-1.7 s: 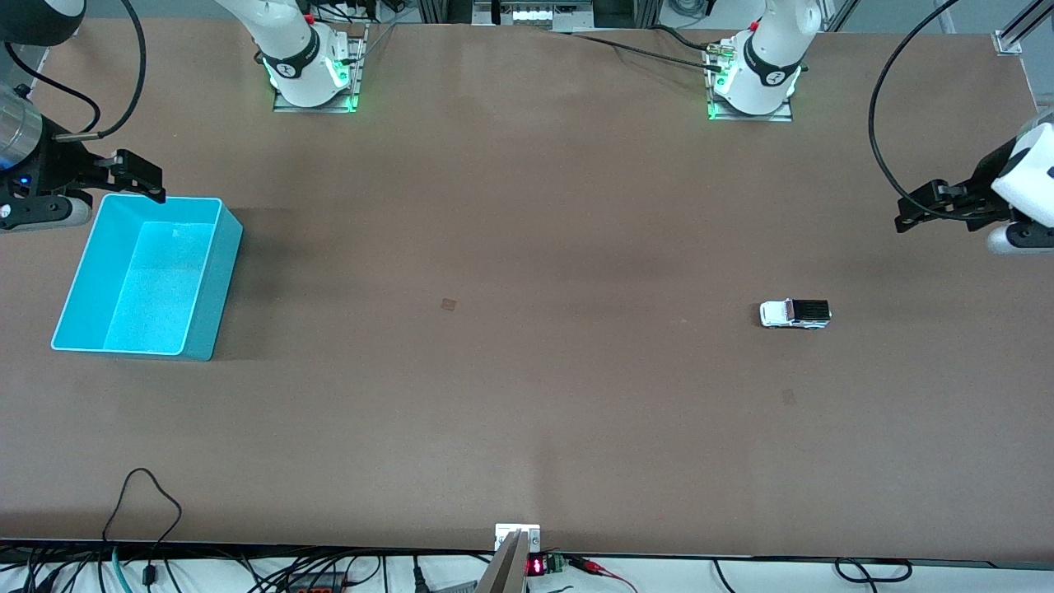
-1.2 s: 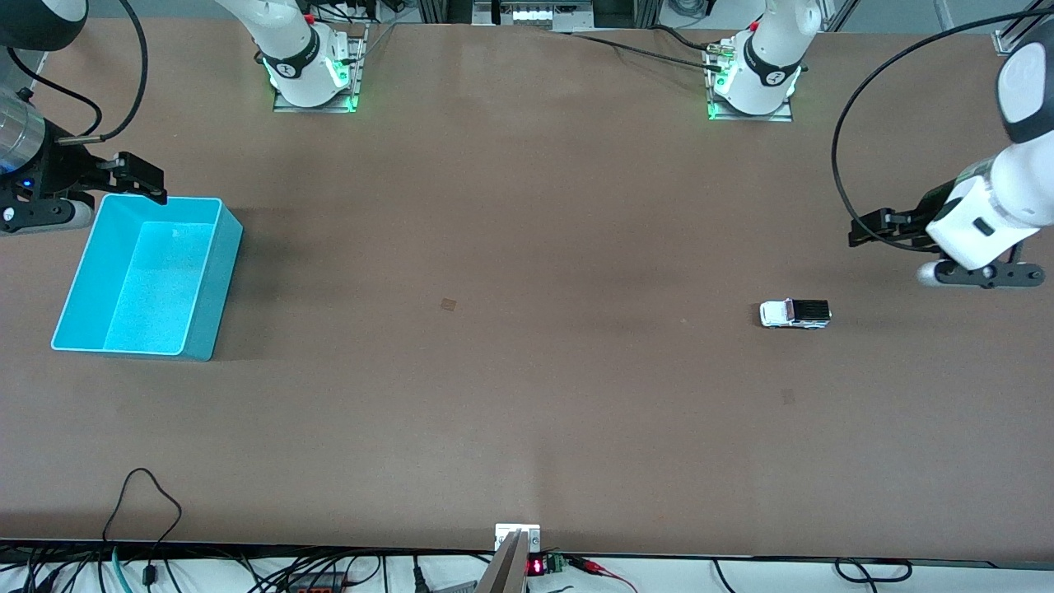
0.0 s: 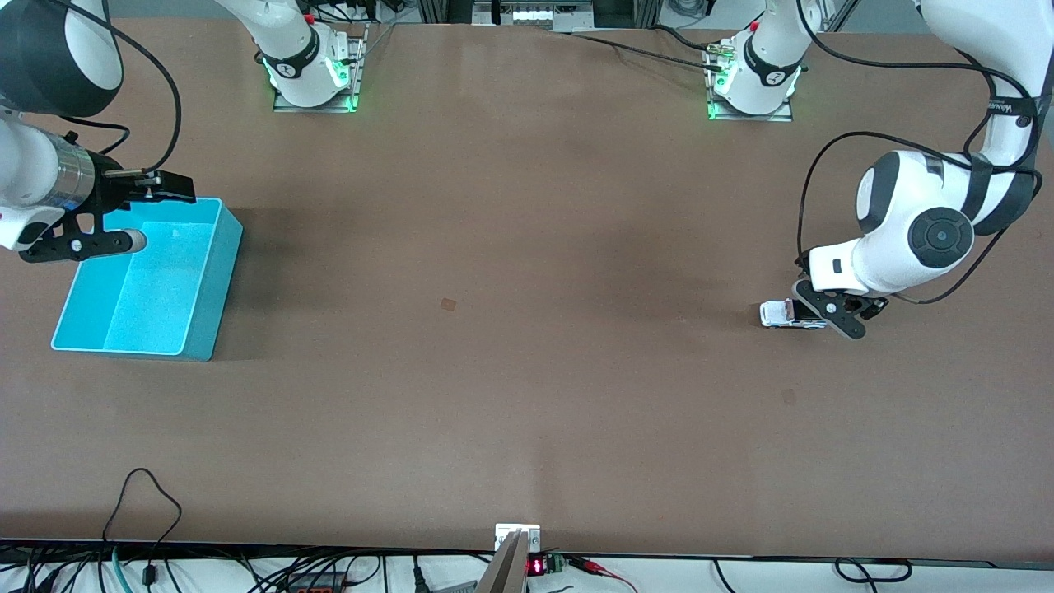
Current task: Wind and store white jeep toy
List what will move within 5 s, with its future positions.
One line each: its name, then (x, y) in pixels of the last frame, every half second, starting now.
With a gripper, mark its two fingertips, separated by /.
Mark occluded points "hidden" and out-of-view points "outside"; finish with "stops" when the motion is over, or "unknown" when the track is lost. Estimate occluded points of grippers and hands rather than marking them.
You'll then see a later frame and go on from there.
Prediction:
robot's left gripper: (804, 275)/(841, 306) (807, 279)/(831, 317) (801, 290)/(812, 332) (801, 286)/(807, 328) (798, 290)/(803, 330) (800, 291)/(805, 330) (802, 301)/(804, 324) (802, 302)/(806, 324) (801, 301)/(805, 323) (801, 301)/(805, 323) (811, 301)/(815, 323)

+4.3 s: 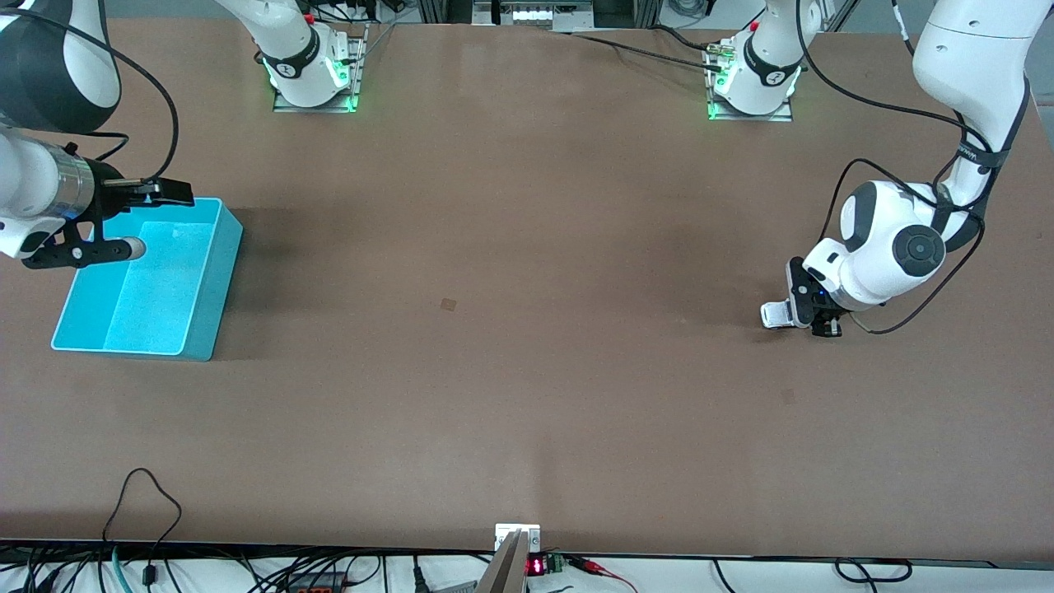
white toy jeep: (795, 313) (807, 313) (818, 313) (837, 313) (859, 313) (867, 313) (874, 313) (848, 313) (794, 312) (719, 311) (640, 311)
robot's left gripper: (801, 301)/(805, 323) (806, 301)/(810, 323) (822, 301)/(826, 323) (840, 301)/(842, 323) (865, 302)/(868, 324) (874, 302)/(878, 324) (880, 300)/(884, 324) (879, 279)/(879, 322) (878, 278)/(879, 323) (858, 285)/(856, 330) (830, 287)/(828, 333)

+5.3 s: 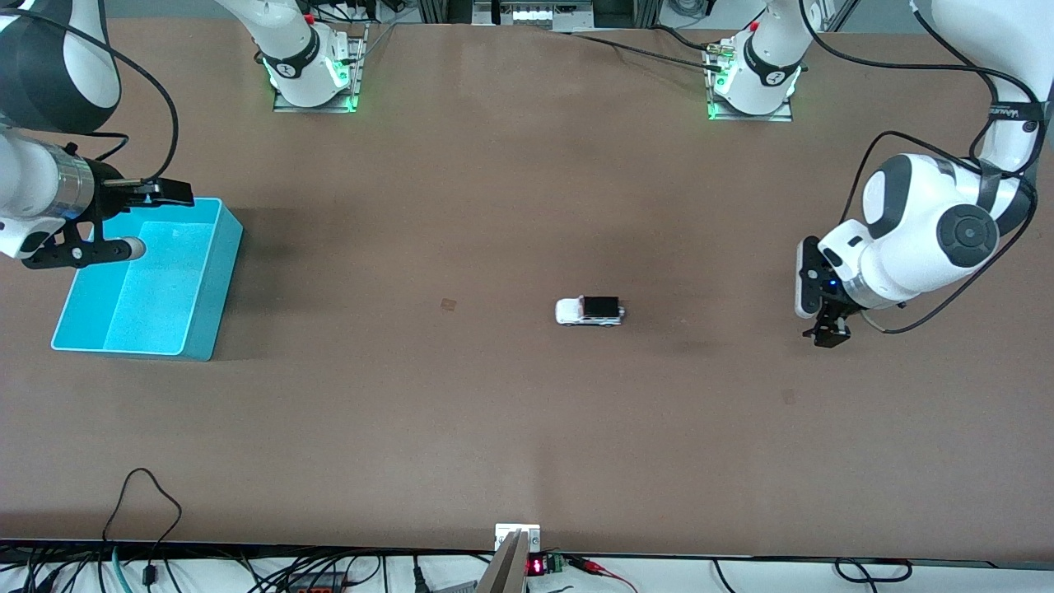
white toy jeep: (590, 310) (512, 310) (471, 309) (431, 308) (417, 308) (417, 308) (417, 308) (417, 308) (417, 308) (417, 308) (393, 312)
robot's left gripper: (807, 286)/(807, 332) (773, 283)/(782, 330) (763, 294)/(792, 337) (779, 308)/(822, 341) (828, 307)/(882, 327) (872, 296)/(929, 299) (886, 272)/(945, 272) (887, 255)/(946, 255) (888, 239)/(947, 239) (887, 231)/(947, 230) (888, 227)/(948, 227)
robot's right gripper: (130, 205)/(189, 200) (130, 205)/(188, 200) (133, 206)/(191, 200) (182, 216)/(236, 202) (238, 233)/(283, 205) (312, 245)/(339, 205) (377, 283)/(394, 242) (405, 308)/(412, 266) (416, 322)/(421, 281) (419, 322)/(423, 296) (404, 330)/(409, 308)

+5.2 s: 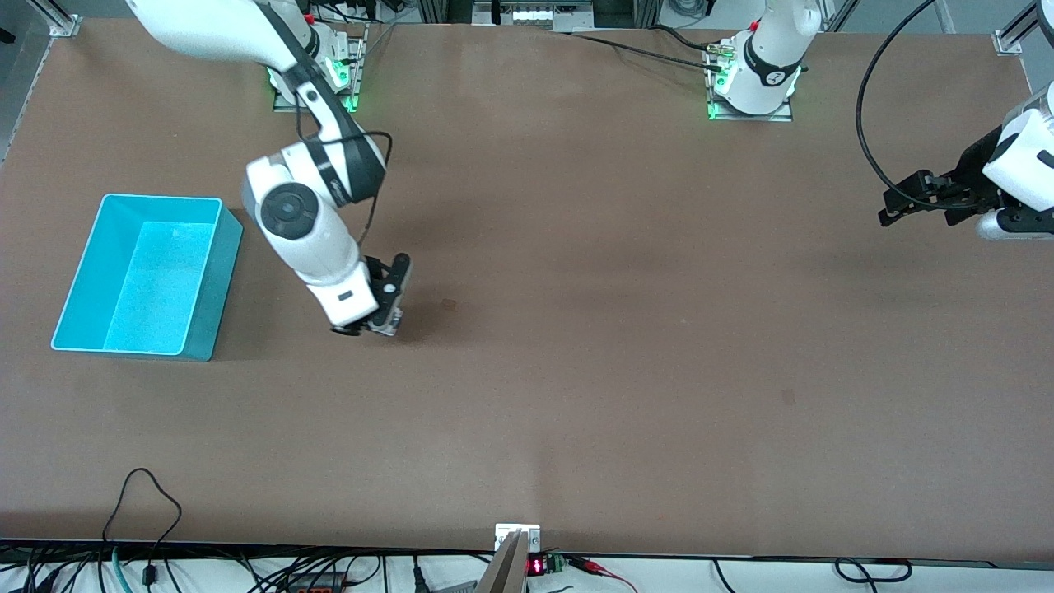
white toy jeep: (372, 315) (253, 303) (163, 281) (135, 260) (143, 259) (153, 260) (161, 260) stops
robot's right gripper: (364, 326)/(374, 303) (239, 307)/(263, 291) (148, 286)/(176, 278) (119, 266)/(146, 263) (132, 268)/(158, 267) (145, 263)/(169, 262) (145, 262)/(172, 261) (129, 266)/(174, 265) (100, 271)/(152, 267) (80, 247)/(139, 234) (58, 212)/(123, 193)

